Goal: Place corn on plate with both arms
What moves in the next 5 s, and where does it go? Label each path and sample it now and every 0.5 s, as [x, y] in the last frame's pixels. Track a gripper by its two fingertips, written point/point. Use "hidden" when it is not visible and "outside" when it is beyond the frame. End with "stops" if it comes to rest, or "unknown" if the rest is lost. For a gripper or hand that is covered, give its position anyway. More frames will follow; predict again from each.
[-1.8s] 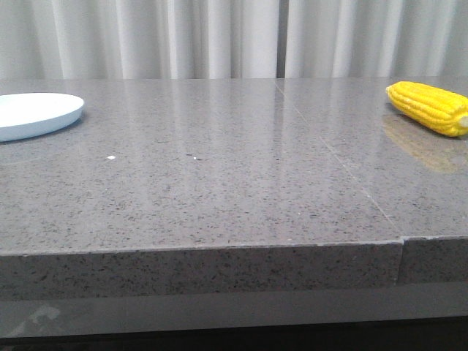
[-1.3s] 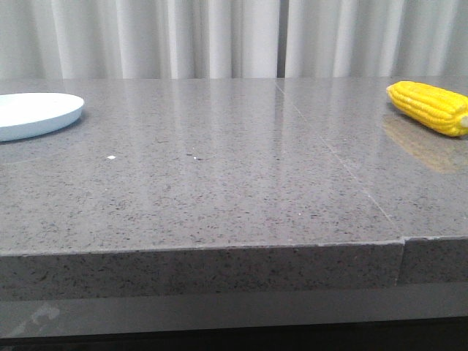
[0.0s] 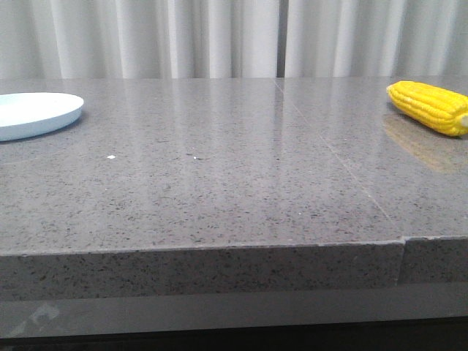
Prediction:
light blue plate: [10, 116] [10, 116] [10, 116] [10, 116] [10, 116] [13, 114] [64, 85] [139, 83] [196, 117] [203, 128] [203, 128]
robot's left gripper: outside outside outside outside outside outside outside [87, 45]/[88, 45] [143, 97]/[148, 96] [114, 59]/[143, 53] outside

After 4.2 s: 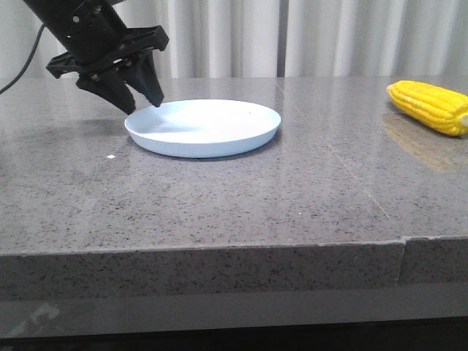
yellow corn cob: [431, 108] [431, 108] [431, 108] [431, 108] [431, 108] [430, 108] [428, 107] [427, 105] [390, 27] [255, 40] [219, 84]
robot's left gripper: [135, 99]/[157, 92] [96, 16]/[128, 12] outside outside outside stops
robot's right gripper: outside outside outside outside outside [457, 43]/outside [404, 92]/[453, 88] [403, 101]/[433, 99] [375, 18]/[407, 17] [214, 18]/[249, 28] [189, 86]/[220, 94]

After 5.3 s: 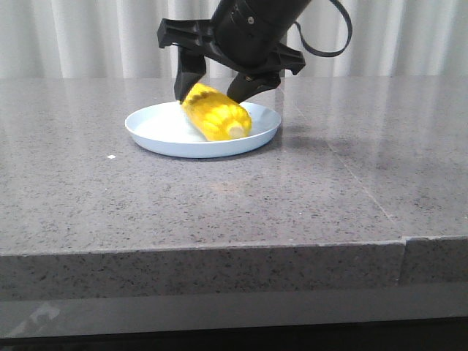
robot's right gripper: [185, 87]/[227, 96] [233, 8]/[285, 13] outside outside outside outside outside outside outside outside outside

